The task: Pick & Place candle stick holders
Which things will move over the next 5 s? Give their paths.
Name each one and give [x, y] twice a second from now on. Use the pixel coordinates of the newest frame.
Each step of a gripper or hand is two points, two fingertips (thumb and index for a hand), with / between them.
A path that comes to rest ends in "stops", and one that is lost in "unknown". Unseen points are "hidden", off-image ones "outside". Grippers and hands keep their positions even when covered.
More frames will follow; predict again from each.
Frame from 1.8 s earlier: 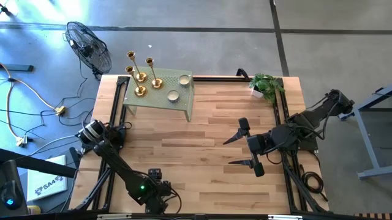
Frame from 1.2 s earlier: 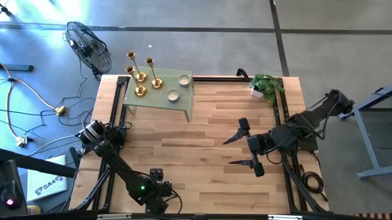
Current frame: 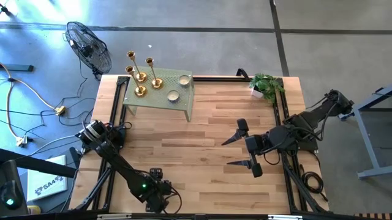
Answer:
glass tealight candle holder: hidden hidden hidden hidden hidden hidden [152, 108] [154, 105] [158, 101] [158, 101] [160, 98]
robot's left gripper: [160, 182]/[159, 200] [160, 185]/[159, 199] [155, 183]/[156, 196] [168, 165]/[171, 178] [178, 122]/[183, 134] [170, 95]/[178, 103] [153, 99]/[163, 106] [148, 104]/[160, 107] [153, 100]/[165, 99] [152, 103]/[164, 100] [150, 102]/[163, 97]
robot's right gripper: [227, 163]/[222, 145] [227, 163]/[222, 146] [226, 163]/[221, 145] [233, 171]/[225, 153] [255, 164]/[246, 145] [266, 153]/[258, 135] [265, 149]/[258, 131] [264, 143]/[259, 125] [267, 151]/[259, 133] [264, 167]/[254, 150] [266, 169]/[255, 153]

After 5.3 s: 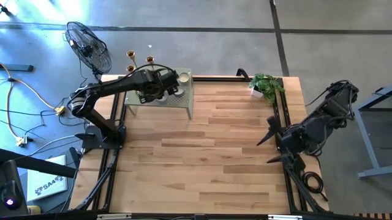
robot's left gripper: [155, 96]/[167, 92] [154, 95]/[167, 92] [154, 92]/[167, 89] [160, 81]/[172, 79] [173, 90]/[181, 96] [174, 104]/[179, 115] [147, 98]/[149, 107] [127, 99]/[127, 100] [133, 107]/[133, 108] [145, 114]/[145, 114] [154, 121]/[154, 122]
robot's right gripper: [267, 163]/[257, 147] [269, 161]/[259, 145] [268, 162]/[258, 146] [267, 160]/[258, 144] [259, 148]/[255, 131] [257, 147]/[253, 129] [261, 105]/[264, 88] [286, 83]/[287, 78] [286, 89]/[286, 89] [281, 96]/[281, 96] [277, 101]/[277, 101]

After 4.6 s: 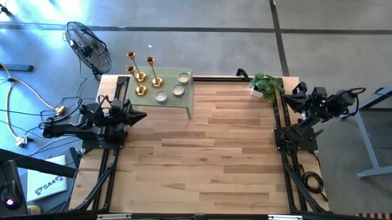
robot's left gripper: [147, 115]/[147, 115] [155, 122]/[155, 123] [156, 125]/[156, 126] [156, 126]/[156, 126] [157, 124]/[157, 124] [157, 123]/[157, 123] [157, 123]/[157, 123] [157, 123]/[157, 123] [157, 126]/[157, 126] stops
robot's right gripper: [281, 96]/[281, 96] [273, 102]/[273, 102] [269, 106]/[269, 106] [259, 116]/[259, 116] [252, 125]/[252, 124] [248, 119]/[249, 116] [248, 115]/[249, 112] stops

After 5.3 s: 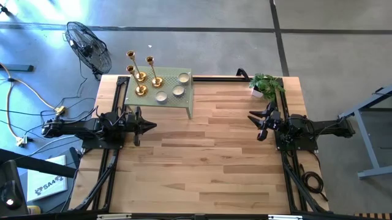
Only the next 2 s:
human hand: outside [13, 195]/[7, 186] [24, 195]/[13, 188] stops

